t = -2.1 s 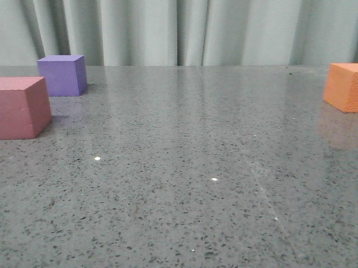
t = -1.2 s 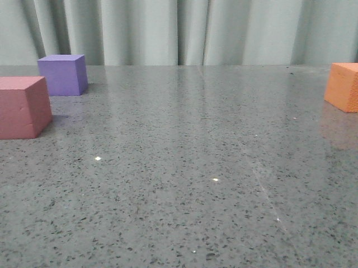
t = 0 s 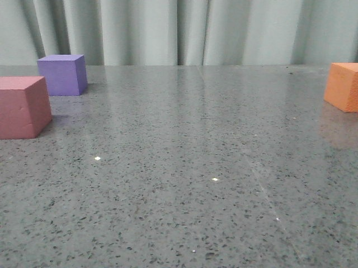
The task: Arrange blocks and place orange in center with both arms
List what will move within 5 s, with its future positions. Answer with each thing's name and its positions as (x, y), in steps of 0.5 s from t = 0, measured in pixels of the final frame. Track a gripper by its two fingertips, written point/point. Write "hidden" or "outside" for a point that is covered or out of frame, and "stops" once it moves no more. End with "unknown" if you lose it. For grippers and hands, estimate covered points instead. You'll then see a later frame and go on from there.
orange block: (356, 87) (356, 87) (356, 87) (323, 62) (244, 43) (188, 77) (182, 85) stops
robot's right gripper: outside outside (338, 79)/outside (333, 68)/outside (215, 22)/(245, 26) (171, 78)/(201, 79) (165, 78)/(200, 80) outside outside outside outside

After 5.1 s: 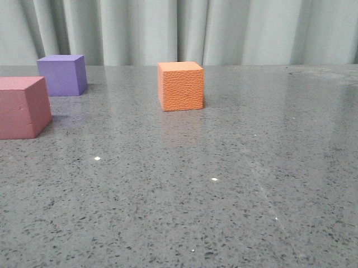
robot's left gripper: outside outside outside outside outside outside outside outside outside outside (172, 37)/(212, 33)

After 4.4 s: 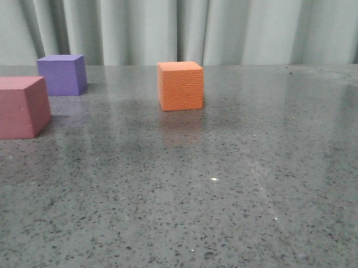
orange block: (181, 86) (181, 86) (181, 86) (179, 86) (163, 69) (99, 10) (25, 25) (32, 36) (39, 64) (44, 81) (45, 85)
robot's left gripper: outside (170, 30)/(210, 26) (160, 46)/(201, 40) (157, 73)/(196, 70) (158, 66)/(179, 67) outside (8, 6)/(35, 6) (22, 14)/(47, 15) (32, 48)/(56, 49) (42, 70)/(64, 71) (37, 71)/(72, 73)

